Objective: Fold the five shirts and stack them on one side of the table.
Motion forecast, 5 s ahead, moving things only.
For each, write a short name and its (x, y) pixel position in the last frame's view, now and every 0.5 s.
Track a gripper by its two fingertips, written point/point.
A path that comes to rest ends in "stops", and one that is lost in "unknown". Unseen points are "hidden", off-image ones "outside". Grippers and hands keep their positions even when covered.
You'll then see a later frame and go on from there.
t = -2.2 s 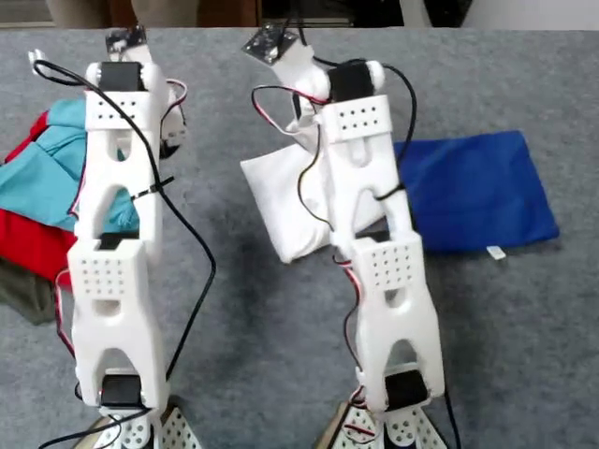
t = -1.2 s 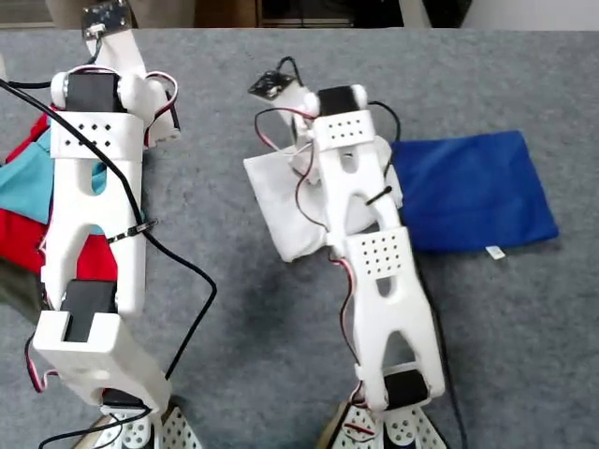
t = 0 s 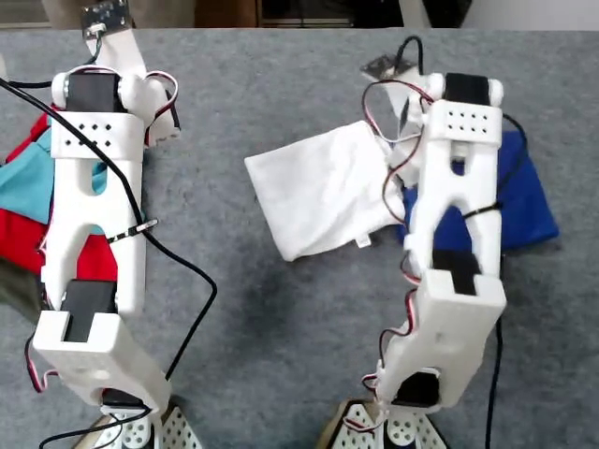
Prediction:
left gripper: (161, 142)/(142, 146) (161, 142)/(142, 146) (164, 144)/(145, 148) (195, 160)/(177, 162) (268, 180)/(248, 179) (280, 187)/(259, 186) (282, 204)/(261, 202) (288, 253)/(268, 249) (282, 245)/(261, 241) (257, 213)/(236, 213) (247, 189)/(226, 193)
right gripper: (408, 187)/(418, 185) (369, 190)/(379, 187) (384, 207)/(394, 204) (406, 184)/(416, 182) (412, 205)/(423, 204) (403, 222)/(414, 220) (403, 196)/(414, 195) (386, 150)/(397, 148) (384, 145)/(396, 143) (392, 150)/(403, 149) (402, 174)/(413, 172)

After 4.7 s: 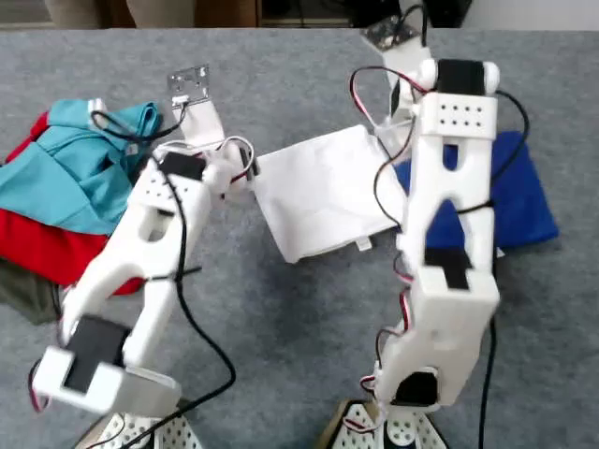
white shirt: (328, 191) (326, 190) (324, 190) (323, 190) (322, 190) (307, 189) (278, 190) (272, 190) stops
left gripper: (242, 194)/(221, 197) (249, 186)/(229, 190) (256, 179)/(237, 183) (256, 178)/(238, 181) (252, 178)/(239, 181) (237, 176)/(230, 178) (209, 170)/(198, 173) (190, 157)/(168, 162) (159, 137)/(133, 145) (145, 134)/(120, 141) (148, 134)/(122, 141)
right gripper: (397, 155)/(408, 153) (405, 186)/(417, 185) (414, 216)/(425, 216) (416, 223)/(427, 223) (416, 223)/(427, 223) (416, 223)/(427, 223) (404, 221)/(416, 221) (353, 210)/(372, 205) (333, 204)/(353, 194) (328, 196)/(342, 188) (329, 194)/(338, 190)

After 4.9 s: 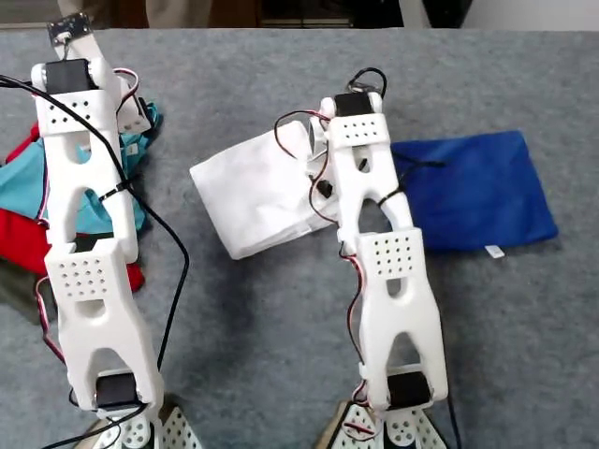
white shirt: (272, 188) (271, 189) (316, 161) (403, 153) (470, 161) (494, 170) (490, 178) stops
turquoise shirt: (81, 170) (81, 170) (81, 170) (81, 170) (81, 170) (81, 170) (81, 170) (81, 170) (69, 166) (19, 166) (11, 170)
red shirt: (54, 221) (54, 221) (54, 221) (54, 221) (54, 221) (54, 221) (54, 221) (55, 220) (49, 219) (20, 230) (19, 236)
left gripper: (145, 134)/(120, 141) (159, 134)/(132, 141) (150, 132)/(124, 139) (150, 132)/(124, 139) (150, 132)/(124, 139) (137, 129)/(111, 137) (105, 120)/(78, 131) (57, 143)/(32, 158) (75, 180)/(49, 192) outside outside
right gripper: (328, 195)/(338, 190) (330, 193)/(340, 189) (377, 147)/(387, 145) (465, 140)/(474, 141) (536, 155)/(544, 159) (563, 164)/(572, 170) (557, 166)/(571, 173) (515, 172)/(531, 178) (455, 188)/(471, 192) (451, 191)/(467, 194) (425, 191)/(441, 193)

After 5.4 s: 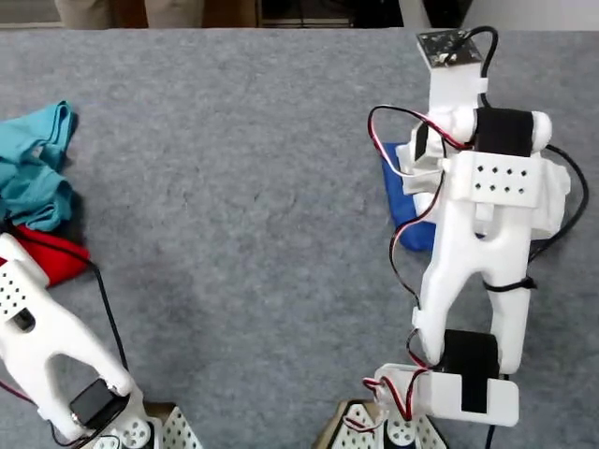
turquoise shirt: (11, 170) (13, 172) (9, 162) (7, 157) (13, 170) (13, 171) (28, 177) (100, 202) (173, 227) stops
red shirt: (21, 238) (22, 239) (15, 221) (11, 215) (21, 239) (21, 239) (20, 239) (20, 236) stops
left gripper: outside outside outside outside outside outside outside outside (217, 199)/(193, 206) (90, 230)/(66, 247) (105, 268)/(84, 283)
right gripper: (418, 193)/(434, 194) (412, 206)/(428, 206) (412, 208)/(428, 208) (412, 208)/(428, 208) (412, 208)/(428, 208) (412, 208)/(428, 208) (412, 207)/(428, 207) (413, 205)/(429, 205) (414, 202)/(430, 202) (296, 223)/(313, 214) (237, 230)/(255, 218)

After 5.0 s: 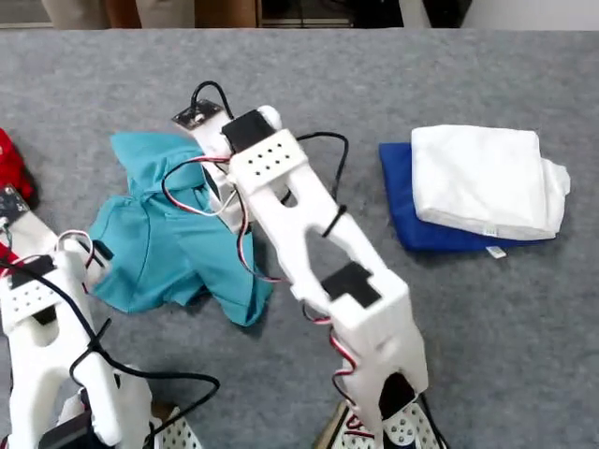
turquoise shirt: (172, 231) (172, 231) (172, 231) (172, 230) (171, 230) (171, 230) (173, 228) (180, 220) (229, 215) (263, 218) (261, 220)
left gripper: (105, 268)/(84, 283) (106, 271)/(86, 285) (106, 271)/(86, 285) (106, 271)/(86, 285) (106, 271)/(86, 285) (106, 271)/(86, 285) (106, 271)/(86, 285) (106, 271)/(86, 285) (122, 226)/(101, 241) (185, 176)/(164, 189) (225, 176)/(207, 183)
right gripper: (237, 230)/(255, 218) (234, 236)/(252, 224) (233, 241)/(248, 231) (233, 245)/(244, 237) (232, 248)/(241, 242) (232, 248)/(241, 242) (231, 233)/(240, 227) (248, 185)/(257, 180) (330, 151)/(339, 149) (388, 149)/(397, 149) (378, 151)/(388, 151)

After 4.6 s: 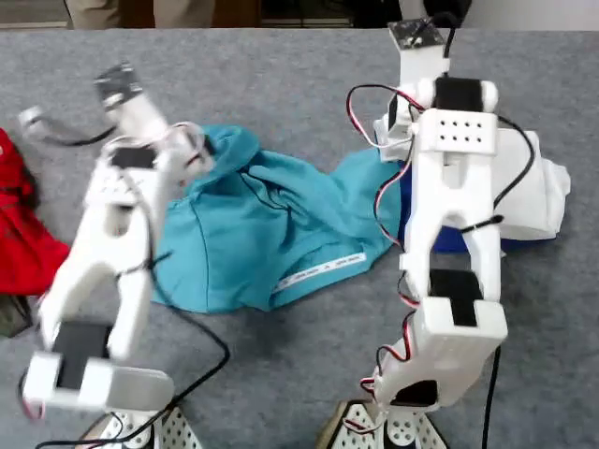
turquoise shirt: (262, 220) (260, 220) (234, 212) (199, 217) (192, 227) (187, 230) (193, 232) (209, 263) (201, 269) (195, 271) (195, 269)
left gripper: (202, 170)/(181, 182) (229, 177)/(211, 183) (173, 160)/(164, 163) (130, 172)/(122, 175) (124, 237)/(115, 239) (122, 248)/(113, 250) (117, 248)/(109, 250) (119, 270)/(110, 271) (111, 276)/(102, 277) (106, 277)/(98, 279) (111, 272)/(103, 273)
right gripper: (387, 154)/(397, 154) (377, 150)/(387, 150) (366, 137)/(387, 139) (370, 107)/(394, 107) (266, 166)/(286, 160) (255, 191)/(268, 186) (279, 210)/(289, 206) (309, 269)/(318, 264) (303, 244)/(318, 237) (285, 216)/(304, 209) (248, 198)/(266, 190)

